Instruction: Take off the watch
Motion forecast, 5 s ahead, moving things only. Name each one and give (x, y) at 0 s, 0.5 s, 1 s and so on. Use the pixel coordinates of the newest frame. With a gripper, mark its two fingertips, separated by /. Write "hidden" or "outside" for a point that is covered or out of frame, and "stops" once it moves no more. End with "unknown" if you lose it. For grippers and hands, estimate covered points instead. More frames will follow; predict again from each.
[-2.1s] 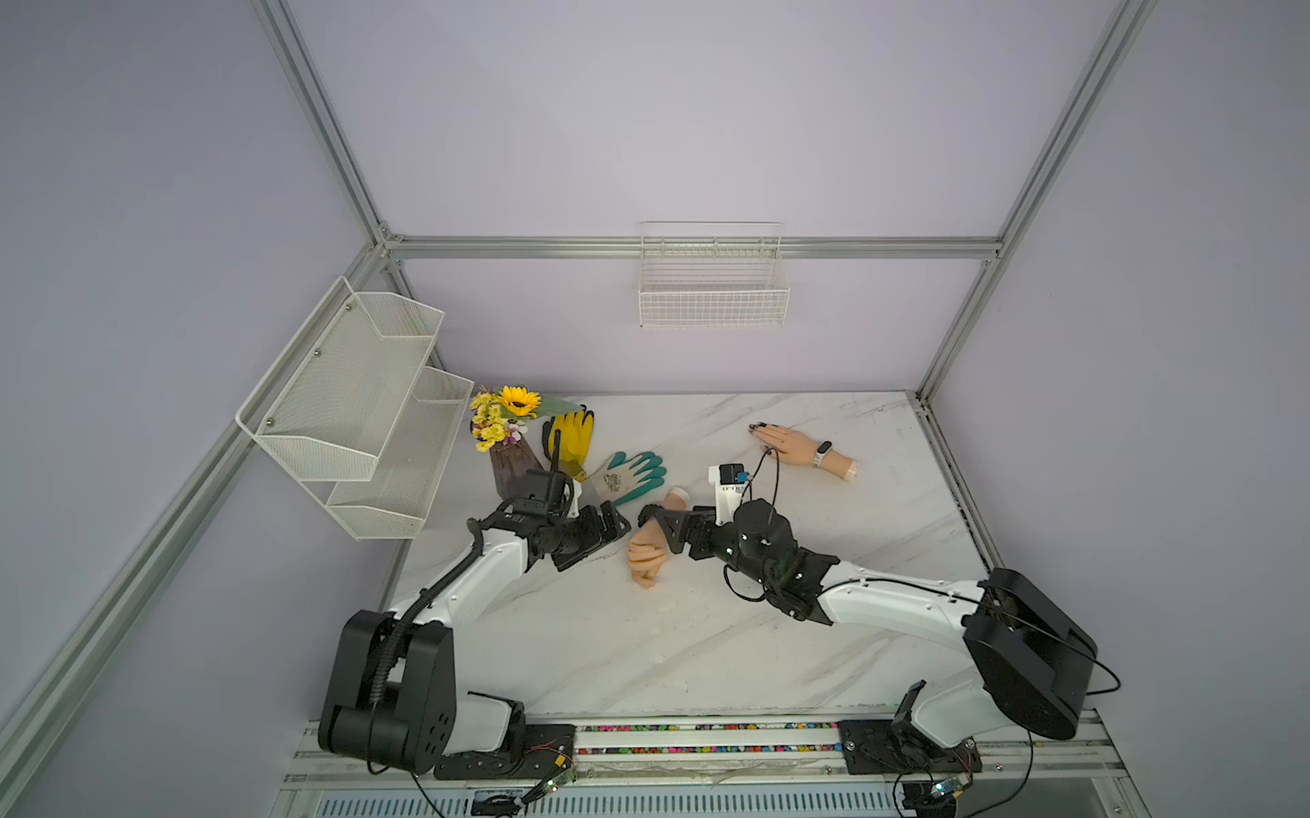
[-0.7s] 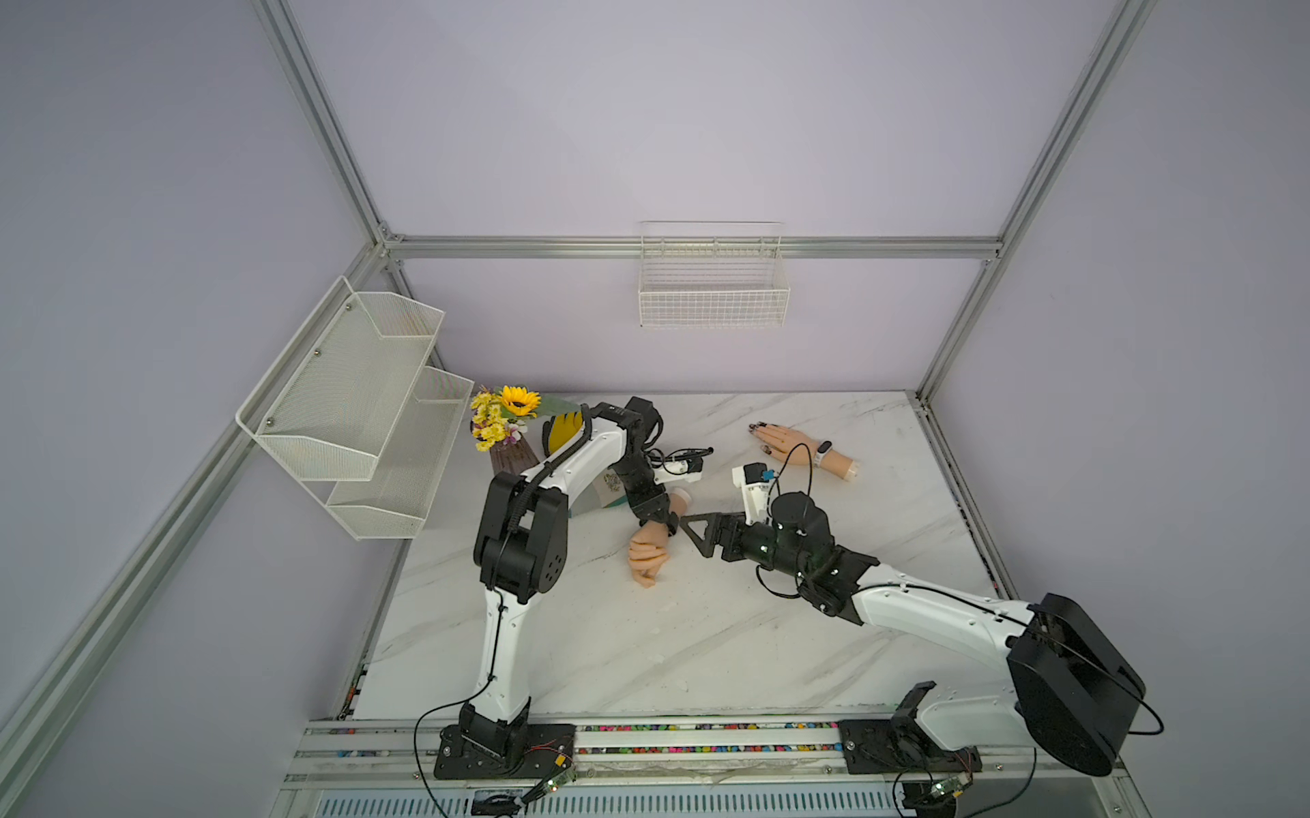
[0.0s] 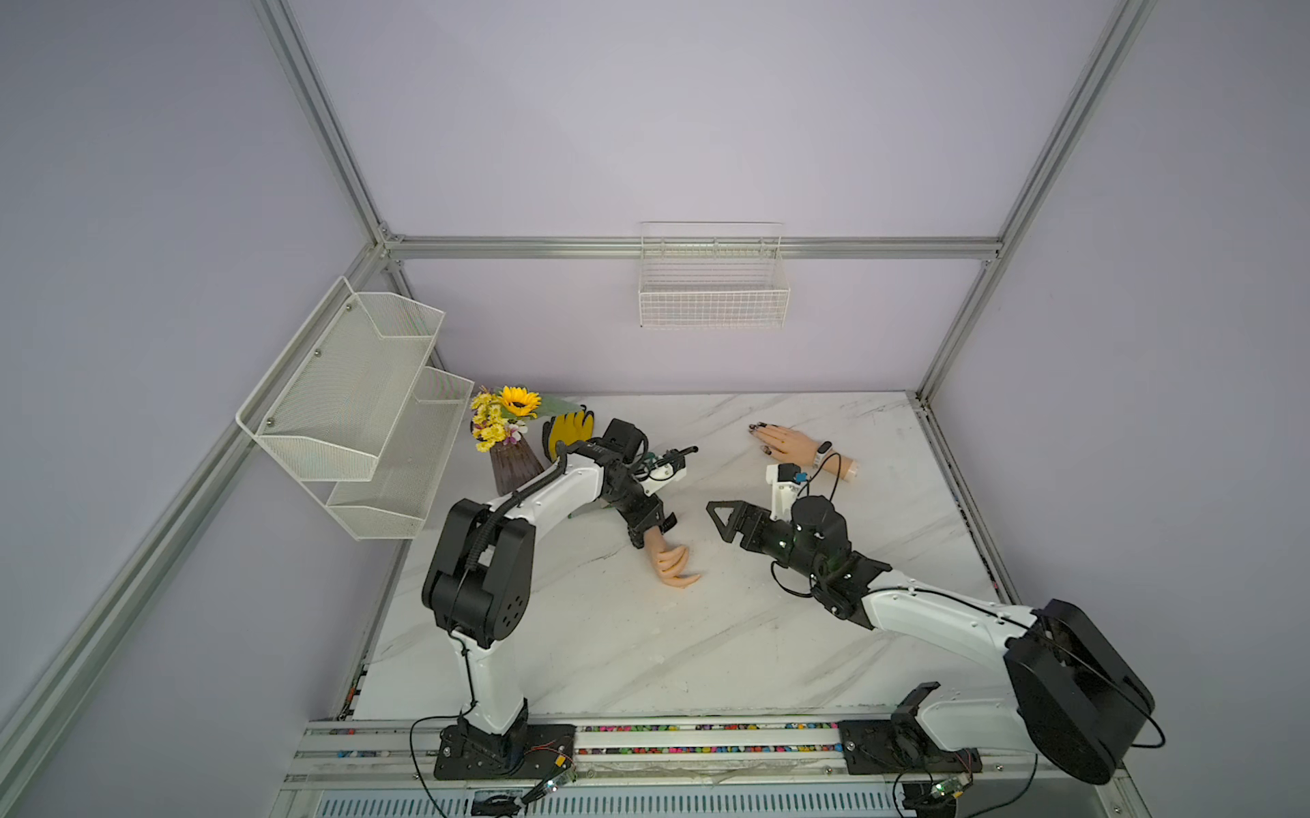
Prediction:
mannequin hand with curled fingers: (663, 550) (673, 583) (665, 599) (658, 601) (658, 603) (660, 601) (663, 593) (663, 590) (664, 589) (665, 587) (667, 579)
black watch: (653, 532) (659, 566) (649, 585) (644, 588) (644, 589) (647, 587) (651, 579) (651, 576) (655, 571) (659, 564) (663, 552)
robot's left gripper: (658, 516)/(664, 523) (655, 552)/(656, 553) (628, 582)/(644, 586) (605, 593)/(632, 598) (646, 566)/(678, 580) (633, 577)/(659, 598) (641, 574)/(652, 582) (633, 574)/(643, 579) (645, 577)/(654, 582) (645, 573)/(654, 576) (652, 553)/(660, 555)
robot's right gripper: (708, 506)/(737, 514) (681, 533)/(706, 533) (649, 563)/(679, 558) (657, 555)/(690, 552) (680, 559)/(713, 562) (684, 577)/(716, 579) (676, 576)/(706, 574) (664, 593)/(695, 591) stops

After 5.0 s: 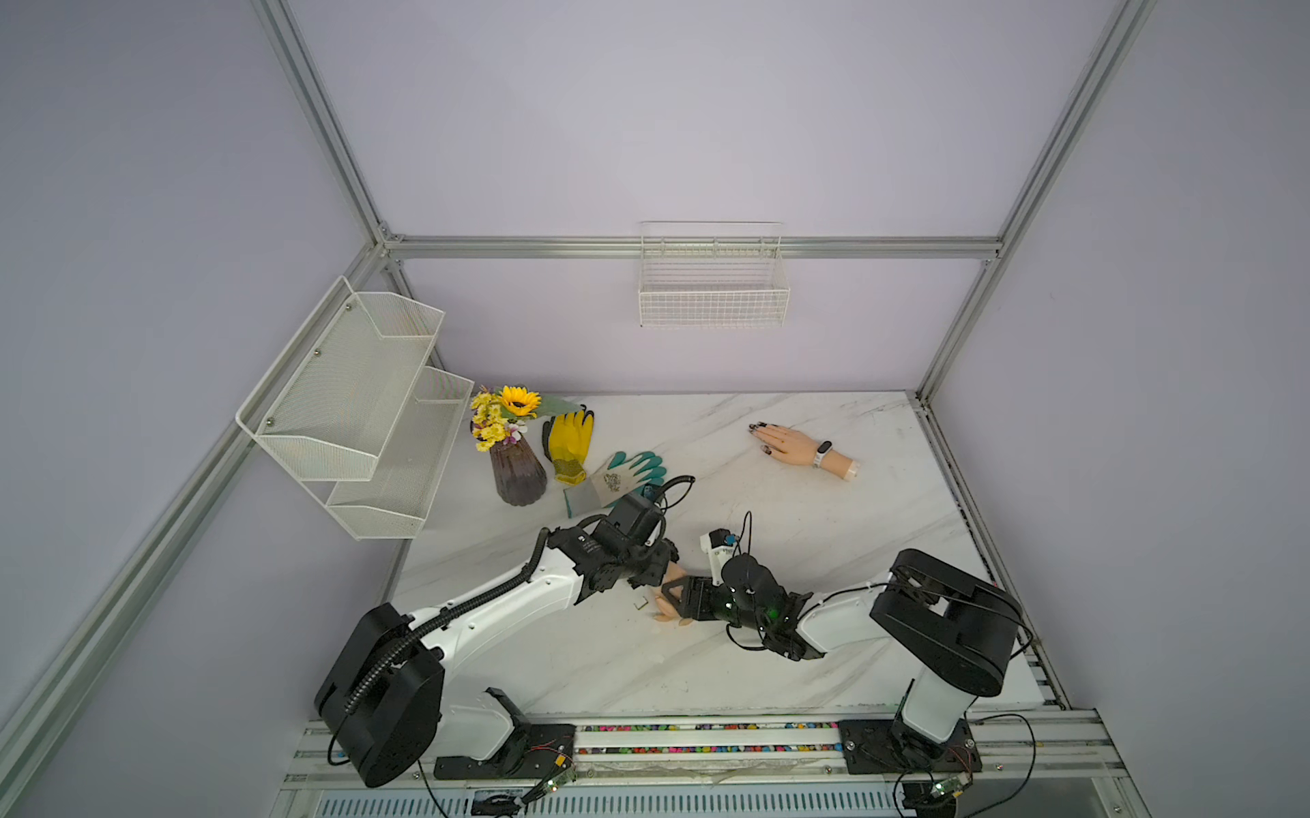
mannequin hand with curled fingers: (667, 579) (671, 574) (676, 573) (658, 555) stops
black watch: (663, 552) (658, 520) (657, 495) (623, 489) (650, 486) (687, 485) (692, 493) stops
robot's left gripper: (652, 553)/(660, 555) (653, 513)/(660, 514) (636, 475)/(642, 476) (600, 470)/(606, 471) (640, 468)/(644, 471) (693, 486)/(694, 491) (699, 479)/(719, 520) (666, 469)/(715, 499) (657, 536)/(701, 552) (659, 525)/(705, 539) (668, 528)/(709, 547)
robot's right gripper: (663, 590)/(685, 590) (668, 591)/(680, 590) (680, 601)/(701, 603) (695, 598)/(709, 601) (724, 563)/(747, 577) (757, 569)/(781, 592) (758, 559)/(783, 582) (748, 445)/(787, 458) (771, 399)/(804, 407) (834, 409)/(872, 426) (806, 452)/(837, 467)

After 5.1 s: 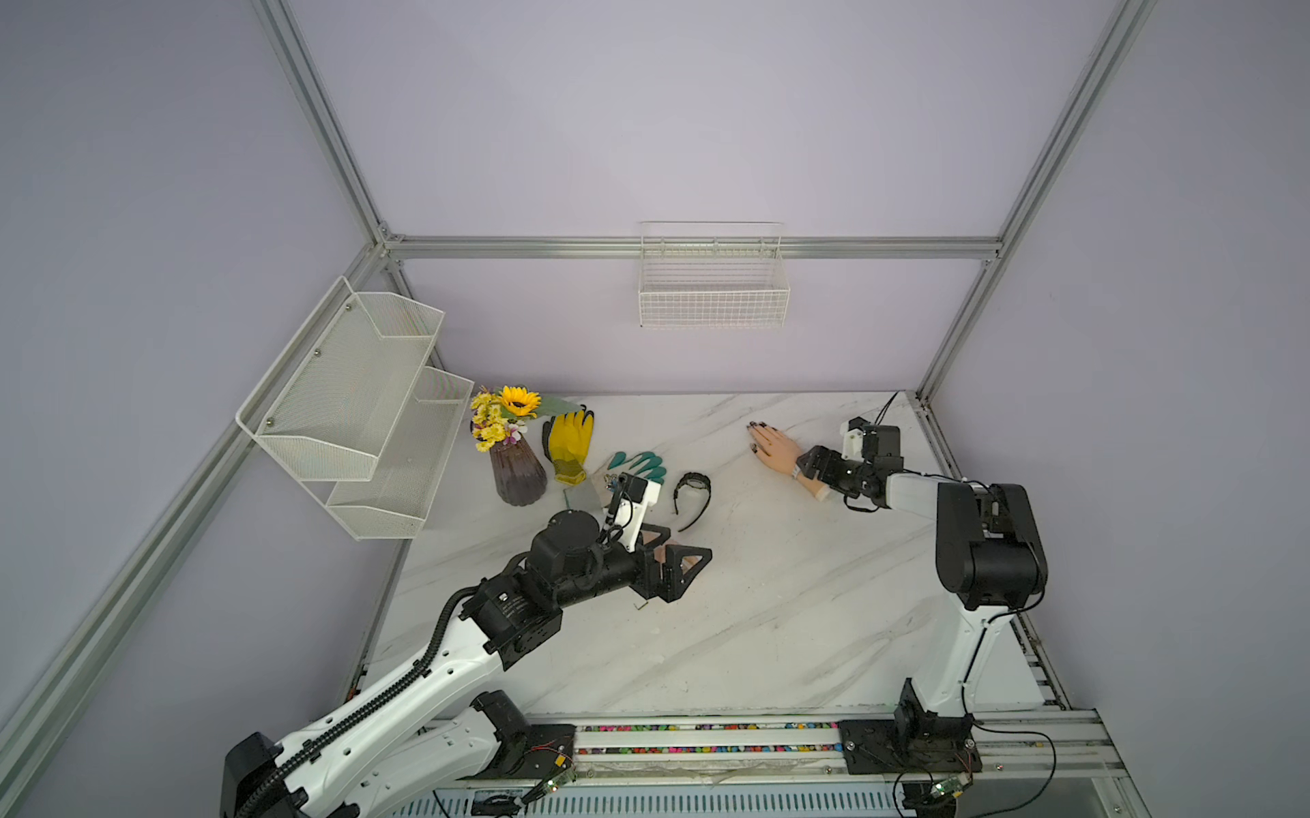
mannequin hand with straight fingers: (788, 458) (775, 464) (770, 485) (739, 543) (729, 568) (731, 569) (731, 569) (731, 569) (722, 567) (712, 564) (722, 548)
watch with white strap: (800, 464) (780, 474) (772, 493) (742, 554) (732, 580) (733, 581) (733, 581) (733, 581) (726, 580) (719, 575) (728, 560)
robot's left gripper: (671, 532)/(710, 553) (689, 550)/(714, 577) (692, 542)/(722, 555) (682, 547)/(720, 549) (691, 545)/(731, 558) (725, 556)/(746, 588) (737, 570)/(747, 589) (738, 575)/(742, 582) (726, 572)/(731, 579) (718, 574)/(724, 580) (718, 567)/(738, 585)
robot's right gripper: (797, 459)/(826, 473) (777, 475)/(795, 482) (771, 500)/(784, 505) (733, 574)/(747, 576) (743, 568)/(769, 578) (780, 545)/(803, 563) (783, 552)/(803, 570) (781, 554)/(801, 571) (756, 585)/(778, 599) (717, 612)/(739, 620) (726, 598)/(739, 603)

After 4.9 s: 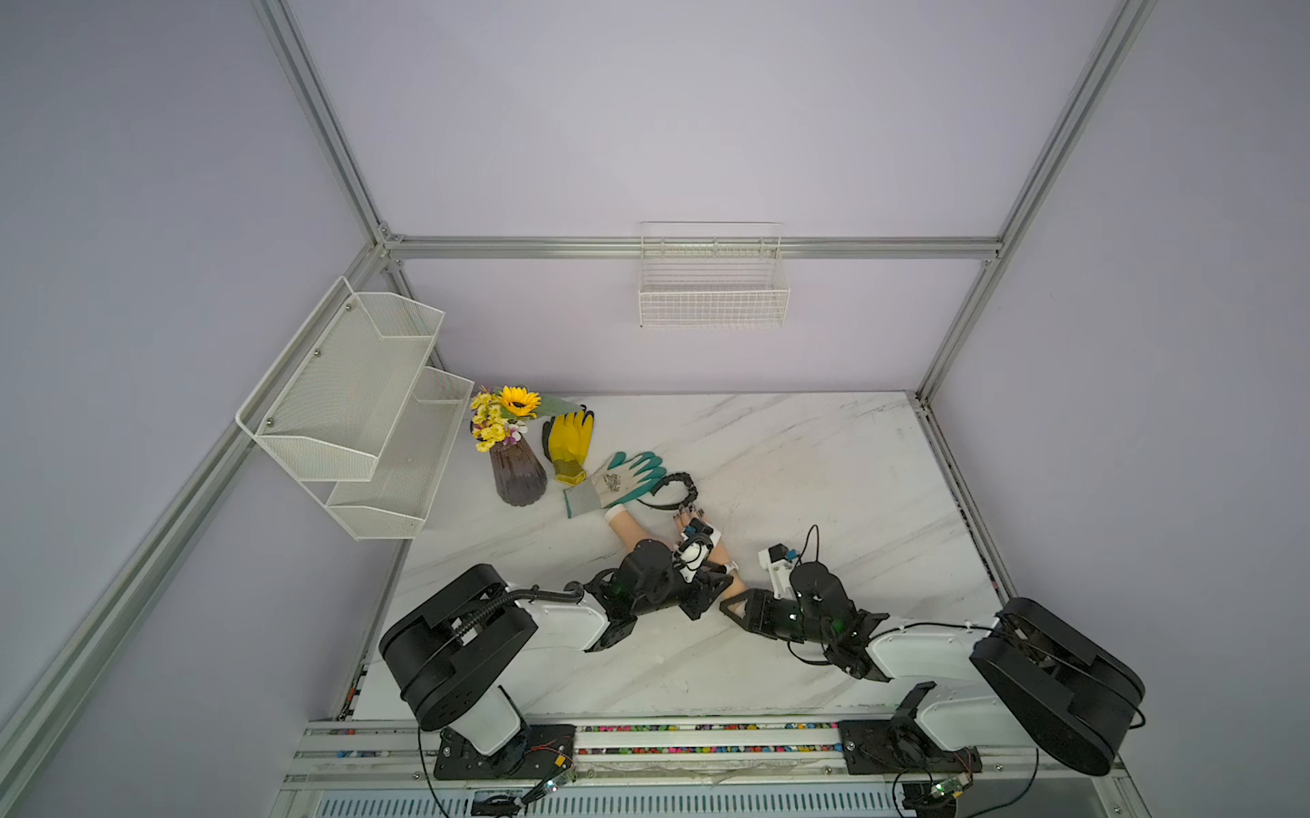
mannequin hand with straight fingers: (712, 560) (763, 501) (743, 517) (727, 531) (731, 536) (736, 543) (742, 552) stops
watch with white strap: (720, 571) (759, 515) (745, 532) (733, 547) (736, 553) (740, 559) (746, 567) (753, 575) stops
robot's left gripper: (719, 569)/(731, 580) (689, 535)/(728, 562) (641, 532)/(689, 546) (641, 532)/(690, 547) (691, 490)/(735, 525) (708, 511)/(730, 561) (681, 510)/(716, 554) (699, 537)/(730, 584) (701, 572)/(742, 571) (706, 587)/(738, 570) (719, 570)/(741, 555)
robot's right gripper: (722, 605)/(734, 609) (753, 546)/(770, 553) (734, 579)/(762, 584) (712, 568)/(761, 581) (752, 535)/(779, 561) (733, 568)/(748, 590) (724, 562)/(738, 574) (749, 599)/(766, 609) (764, 537)/(789, 560) (770, 554)/(786, 567) (761, 565)/(772, 573)

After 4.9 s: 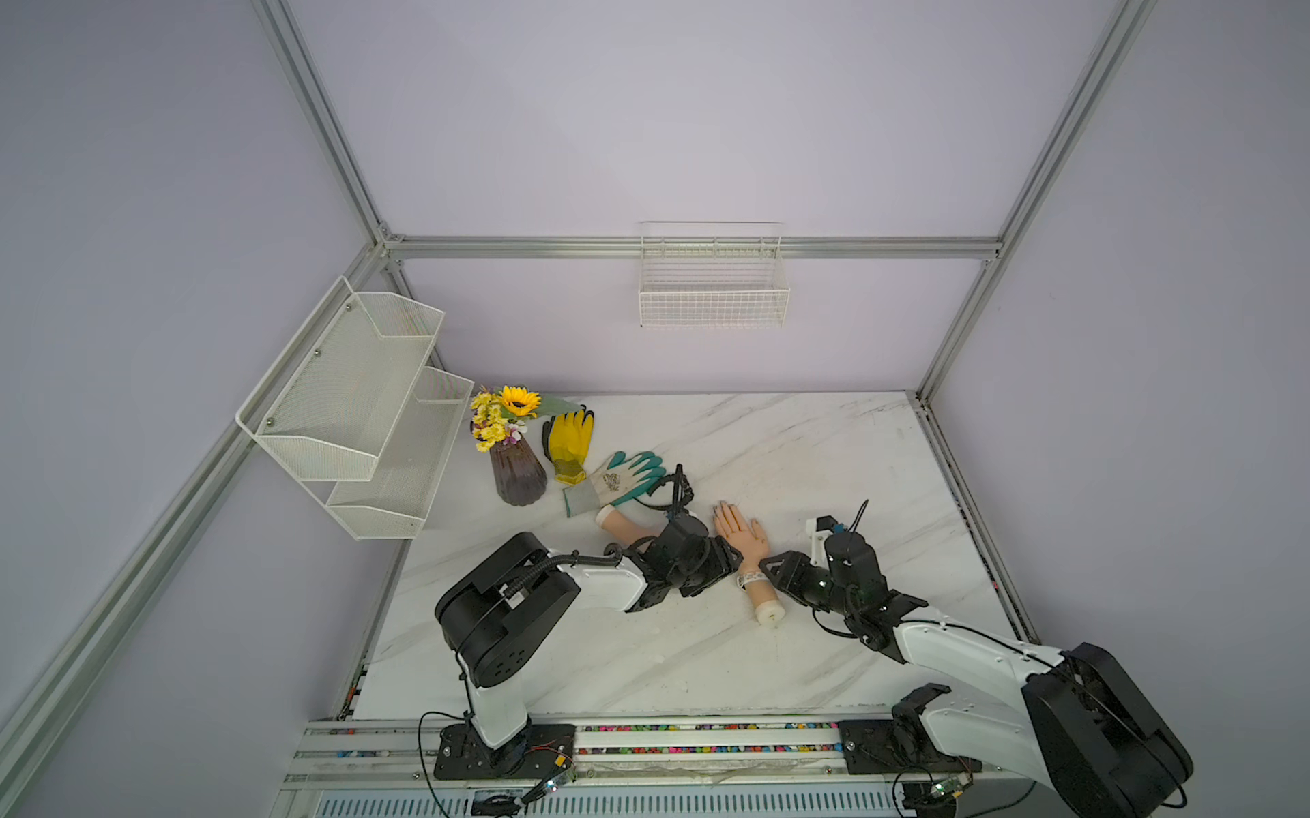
robot's left gripper: (717, 572)/(741, 556) (734, 562)/(745, 553) (737, 557)/(743, 552) (737, 557)/(743, 552) (737, 556)/(742, 552) (734, 550)/(739, 547) (733, 548)/(738, 545) (735, 551)/(740, 548) (734, 552)/(740, 549) (732, 550)/(738, 547) (736, 540)/(741, 537)
robot's right gripper: (761, 563)/(772, 571) (760, 567)/(770, 575) (764, 582)/(771, 590) (761, 573)/(767, 582) (759, 575)/(763, 582) (754, 570)/(758, 576) (754, 565)/(757, 571) (749, 567)/(752, 571) (746, 571)/(749, 575) (742, 573)/(743, 574) (719, 564)/(720, 565)

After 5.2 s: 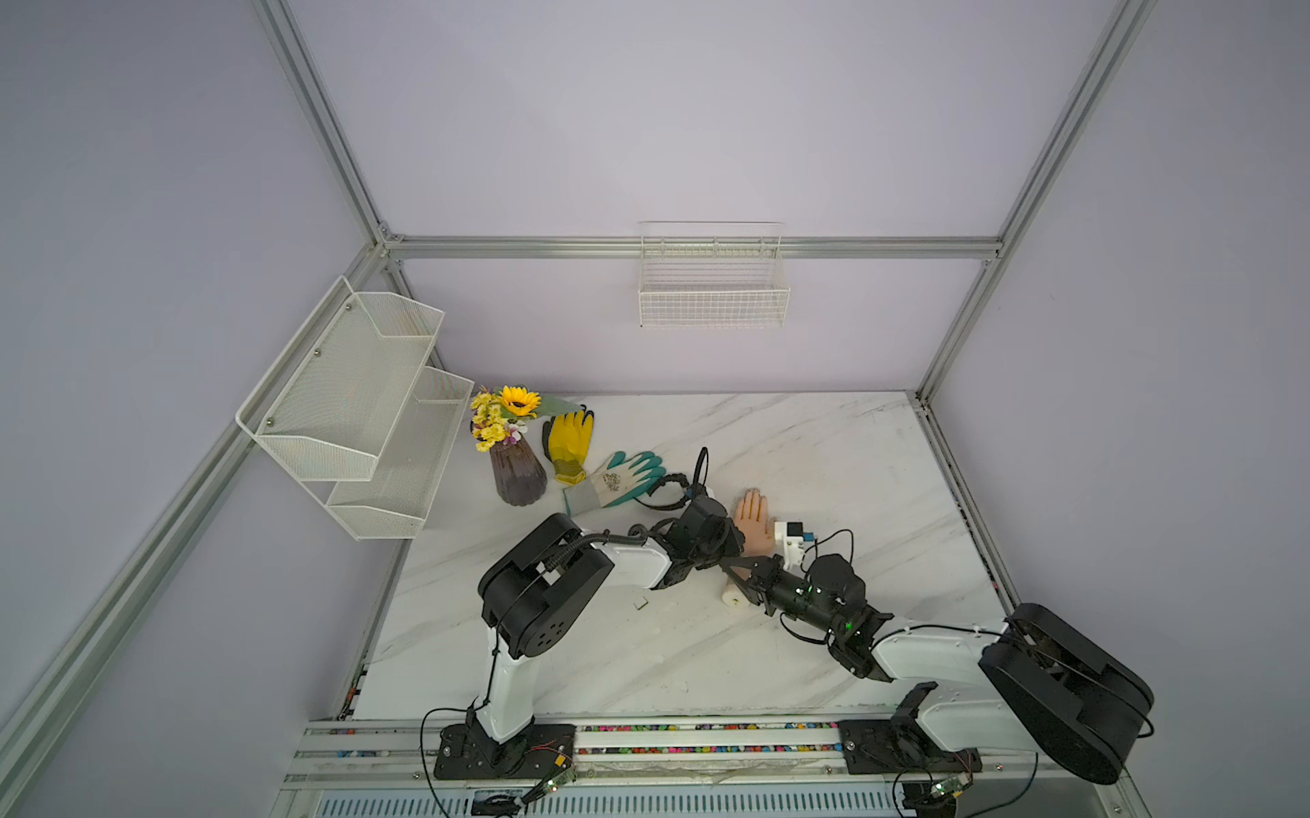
mannequin hand with straight fingers: (749, 544) (747, 543) (747, 544) (747, 544) (746, 544) (745, 544) (745, 544) (751, 544) (778, 529) (789, 526) (790, 526)
watch with white strap: (741, 564) (742, 562) (743, 560) (743, 560) (743, 561) (743, 562) (753, 561) (776, 557) (835, 516) (866, 458) (750, 438)
robot's left gripper: (736, 540)/(741, 537) (713, 535)/(740, 530) (726, 517)/(758, 524) (728, 541)/(754, 547) (704, 545)/(740, 545) (679, 509)/(725, 515) (670, 517)/(717, 524) (669, 516)/(716, 522) (669, 516)/(716, 522) (657, 514)/(705, 520) (627, 505)/(678, 516)
robot's right gripper: (721, 563)/(722, 564) (751, 532)/(762, 548) (766, 527)/(793, 554) (766, 539)/(800, 561) (775, 479)/(824, 463) (736, 558)/(758, 520) (735, 559)/(752, 530) (767, 525)/(769, 523) (816, 487)/(819, 486) (866, 426)/(869, 426) (756, 369)/(759, 369)

